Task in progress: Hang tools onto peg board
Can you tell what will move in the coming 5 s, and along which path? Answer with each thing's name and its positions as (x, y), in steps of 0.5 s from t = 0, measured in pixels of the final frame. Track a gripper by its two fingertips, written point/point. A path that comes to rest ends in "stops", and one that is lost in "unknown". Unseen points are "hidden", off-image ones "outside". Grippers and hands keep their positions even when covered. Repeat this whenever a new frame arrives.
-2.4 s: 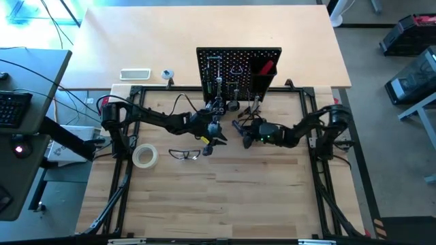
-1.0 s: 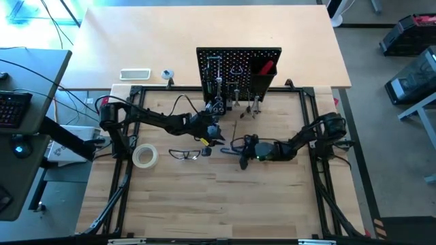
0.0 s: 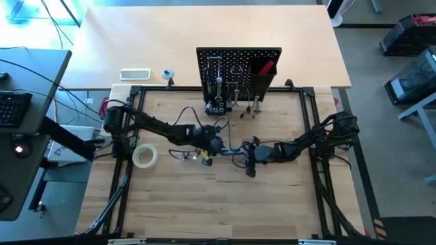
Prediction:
blue T-handle hex key: (232, 144) (230, 144) (229, 145) (227, 150) (224, 167) (224, 170) (225, 174) (225, 178) (226, 175) (228, 173) (230, 169)
robot's left gripper: (225, 149)/(224, 152) (224, 149)/(224, 154) (224, 151)/(223, 157) (225, 149)/(225, 155) (226, 145)/(225, 152) (218, 156)/(216, 163) (218, 169)/(215, 176) (227, 160)/(224, 167) (228, 159)/(226, 166) (225, 171)/(224, 178) (224, 167)/(224, 168)
robot's right gripper: (236, 160)/(238, 154) (238, 156)/(239, 147) (238, 154)/(239, 147) (235, 155)/(235, 152) (234, 158)/(234, 157) (234, 160)/(234, 160) (228, 176)/(227, 169) (232, 178)/(231, 170) (237, 176)/(237, 167) (238, 179)/(237, 170) (238, 179)/(237, 171)

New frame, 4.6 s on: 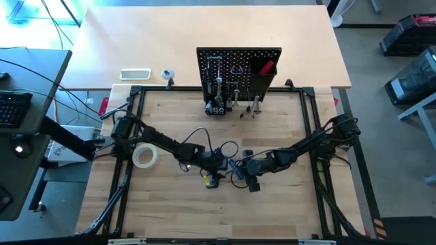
blue T-handle hex key: (228, 173) (230, 168) (230, 165) (230, 164) (230, 162) (230, 161) (229, 161) (229, 162) stops
robot's left gripper: (225, 170)/(224, 177) (224, 166)/(224, 167) (227, 163)/(227, 163) (228, 162)/(228, 162) (231, 160)/(231, 160) (225, 159)/(224, 161) (225, 158)/(223, 163) (226, 161)/(226, 161) (228, 161)/(228, 161) stops
robot's right gripper: (238, 179)/(237, 171) (238, 180)/(238, 172) (247, 168)/(248, 162) (247, 168)/(249, 163) (246, 164)/(249, 157) (245, 166)/(248, 159) (237, 163)/(242, 159) (237, 168)/(242, 165) (239, 174)/(243, 173) (240, 178)/(245, 178) (238, 169)/(243, 169)

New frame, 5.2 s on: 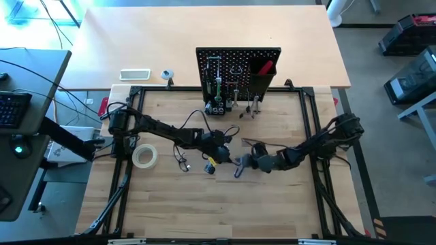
blue T-handle hex key: (233, 163) (230, 163) (230, 161) (230, 160) (229, 160) (227, 157) (226, 157) (226, 157) (226, 157) stops
robot's left gripper: (231, 162)/(231, 162) (232, 159)/(232, 159) (223, 165)/(222, 165) (230, 148)/(227, 153) (228, 150)/(225, 155) (223, 153)/(221, 157) (221, 158)/(220, 160) (219, 153)/(218, 155) (220, 151)/(219, 153) (221, 154)/(221, 154) (224, 154)/(224, 154)
robot's right gripper: (238, 160)/(243, 161) (239, 158)/(239, 158) (238, 161)/(239, 161) (241, 178)/(243, 174) (240, 174)/(243, 170) (241, 160)/(244, 155) (241, 149)/(245, 144) (242, 155)/(246, 151) (238, 163)/(242, 162) (236, 161)/(241, 161) (230, 165)/(235, 166)

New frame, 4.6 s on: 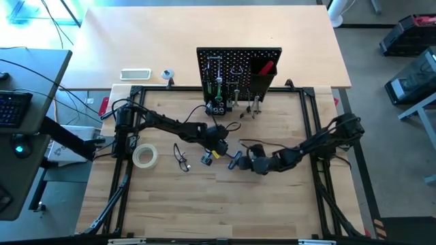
robot's left gripper: (222, 154)/(222, 154) (224, 154)/(224, 154) (225, 153)/(225, 153) (227, 155)/(227, 155) (224, 155)/(224, 155) (226, 153)/(223, 158) (231, 157)/(227, 162) (229, 161)/(229, 161) (233, 159)/(233, 159) (231, 155)/(229, 158) (230, 155)/(227, 159)

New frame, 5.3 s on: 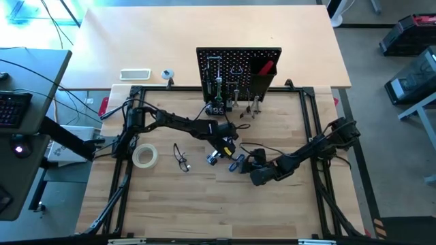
blue T-handle hex key: (230, 158) (232, 156) (232, 156) (232, 157) (231, 160) (230, 164) (231, 167) (232, 169) stops
robot's left gripper: (230, 156)/(229, 157) (232, 155)/(232, 155) (227, 152)/(227, 152) (223, 147)/(222, 150) (215, 163)/(213, 165) (224, 161)/(224, 163) (230, 159)/(230, 162) (232, 162)/(232, 164) (233, 164)/(233, 167) (234, 168)/(235, 171) (232, 165)/(234, 171)
robot's right gripper: (236, 163)/(242, 163) (237, 166)/(242, 167) (238, 165)/(243, 165) (239, 158)/(245, 157) (235, 153)/(241, 151) (234, 156)/(240, 152) (235, 163)/(241, 159) (246, 168)/(252, 163) stops

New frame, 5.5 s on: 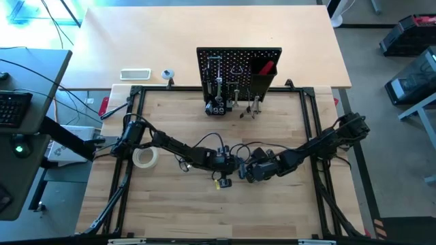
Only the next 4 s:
robot's right gripper: (245, 167)/(250, 162) (245, 170)/(250, 168) (243, 170)/(248, 168) stops

